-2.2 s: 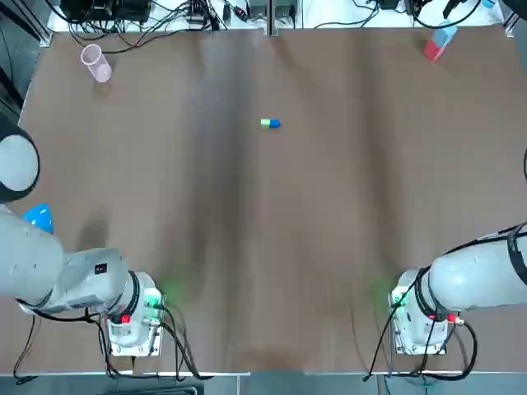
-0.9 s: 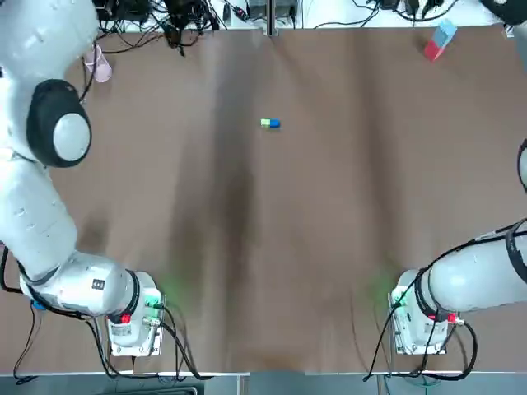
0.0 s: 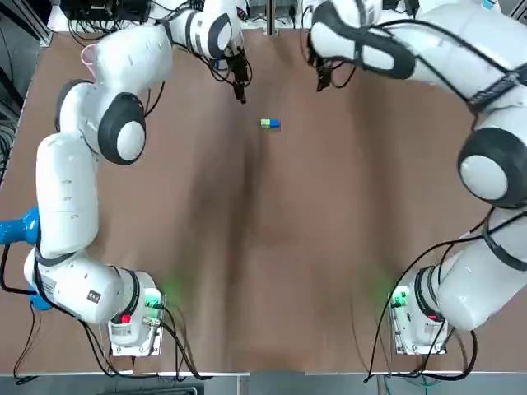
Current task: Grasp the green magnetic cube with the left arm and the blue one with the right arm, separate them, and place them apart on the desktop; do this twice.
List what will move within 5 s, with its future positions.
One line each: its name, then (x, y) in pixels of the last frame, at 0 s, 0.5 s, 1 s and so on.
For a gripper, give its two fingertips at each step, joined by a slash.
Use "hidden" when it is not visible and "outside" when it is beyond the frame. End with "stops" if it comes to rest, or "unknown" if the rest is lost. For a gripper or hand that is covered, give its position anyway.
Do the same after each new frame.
left gripper: (244, 104)/(240, 98) (259, 117)/(254, 112) (259, 121)/(255, 116) (259, 125)/(257, 120) (261, 129)/(260, 123) (262, 129)/(260, 123) (262, 129)/(261, 123) (263, 129)/(262, 123) (261, 128)/(260, 122) stops
right gripper: (318, 91)/(323, 86) (278, 123)/(281, 118) (276, 128)/(278, 121) (274, 132)/(276, 125) (274, 136)/(276, 126) (274, 136)/(276, 126) (274, 134)/(275, 125) (274, 132)/(274, 124) stops

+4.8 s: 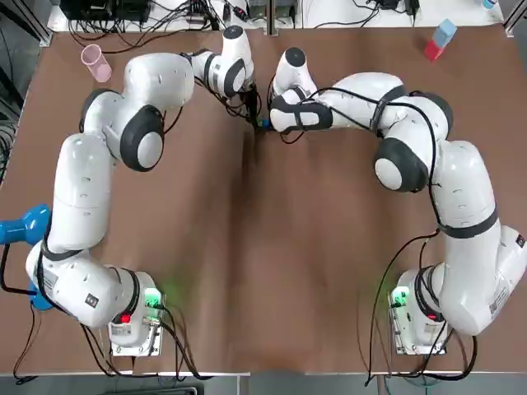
left gripper: (256, 127)/(255, 121) (258, 127)/(257, 121) (258, 127)/(258, 122) (258, 128)/(257, 123) (258, 129)/(257, 123) (258, 131)/(257, 125) (253, 123)/(252, 118) (248, 116)/(247, 110) (244, 102)/(244, 96) (241, 85)/(241, 78) (240, 76)/(240, 69)

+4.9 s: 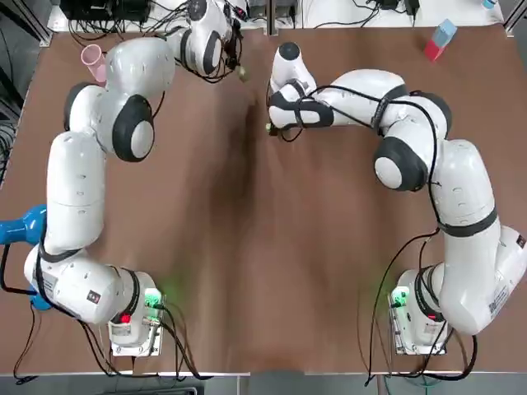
green magnetic cube: (268, 127) (268, 126) (268, 126) (268, 126) (268, 126) hidden hidden hidden hidden hidden (234, 138)
left gripper: (239, 71)/(239, 64) (246, 95)/(244, 89) (253, 119)/(250, 114) (259, 131)/(257, 123) (264, 137)/(264, 128) (264, 136)/(264, 128) (265, 135)/(265, 128) (266, 134)/(266, 128) (261, 134)/(261, 127) (248, 134)/(248, 127) (231, 142)/(231, 135)

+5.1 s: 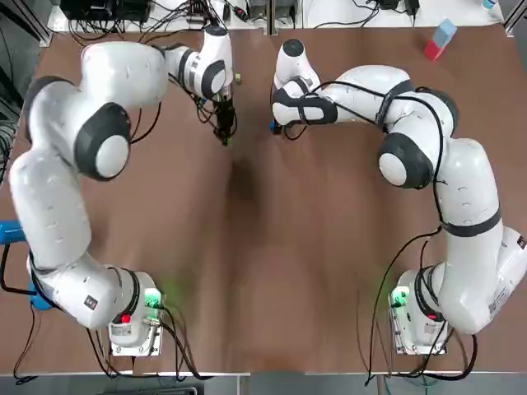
green magnetic cube: (229, 142) (224, 188) (220, 234) (216, 248) (213, 253) stops
left gripper: (226, 146)/(226, 139) (221, 190)/(223, 184) (216, 235)/(220, 230) (225, 204)/(227, 198) (238, 156)/(236, 147) (248, 148)/(246, 141) (258, 141)/(256, 134) (267, 135)/(264, 129) (268, 135)/(267, 128) (271, 136)/(270, 128) (273, 136)/(272, 128)
right gripper: (276, 134)/(277, 123) (277, 134)/(279, 123) (279, 134)/(280, 123) (288, 121)/(290, 112) (298, 105)/(301, 98) (297, 111)/(299, 103) (296, 116)/(298, 109) (292, 123)/(295, 116) (286, 130)/(289, 122) (282, 136)/(284, 128) (281, 138)/(283, 129)

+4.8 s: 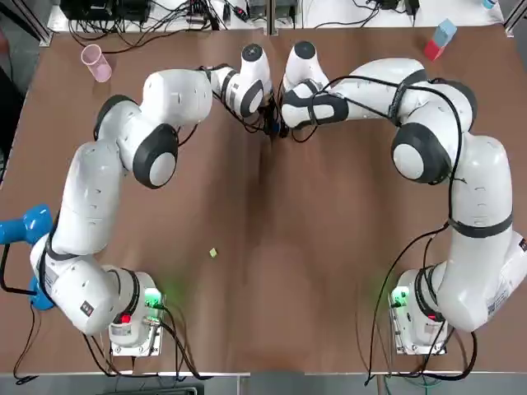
blue magnetic cube: (277, 127) hidden hidden hidden hidden hidden hidden (302, 131) (310, 155) (316, 196) (312, 214)
left gripper: (273, 137)/(272, 128) (273, 136)/(272, 128) (273, 135)/(273, 128) (274, 133)/(273, 127) (275, 131)/(274, 126) (275, 129)/(274, 124) (273, 126)/(273, 120) (270, 99)/(271, 93) (284, 101)/(286, 95) (302, 137)/(304, 132) (298, 148)/(301, 141)
right gripper: (282, 137)/(283, 128) (281, 139)/(282, 129) (280, 140)/(281, 130) (279, 137)/(280, 129) (279, 134)/(280, 127) (281, 131)/(282, 125) (288, 130)/(290, 124) (298, 134)/(300, 126) (312, 159)/(310, 151) (319, 197)/(315, 191) (314, 216)/(311, 210)

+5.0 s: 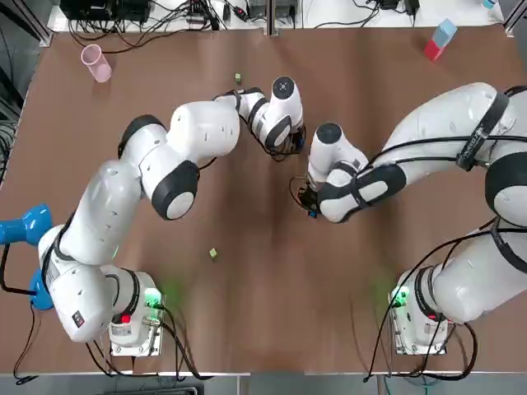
left gripper: (298, 148)/(301, 141) (288, 128)/(286, 122) outside outside outside outside outside outside outside outside outside
right gripper: (314, 216)/(311, 210) (314, 222)/(313, 214) (310, 191)/(309, 182) (306, 151)/(305, 142) (299, 133)/(297, 125) (298, 140)/(296, 132) (300, 144)/(298, 136) (304, 146)/(301, 139) (302, 118)/(299, 111) (300, 89)/(297, 82) (299, 70)/(297, 63)

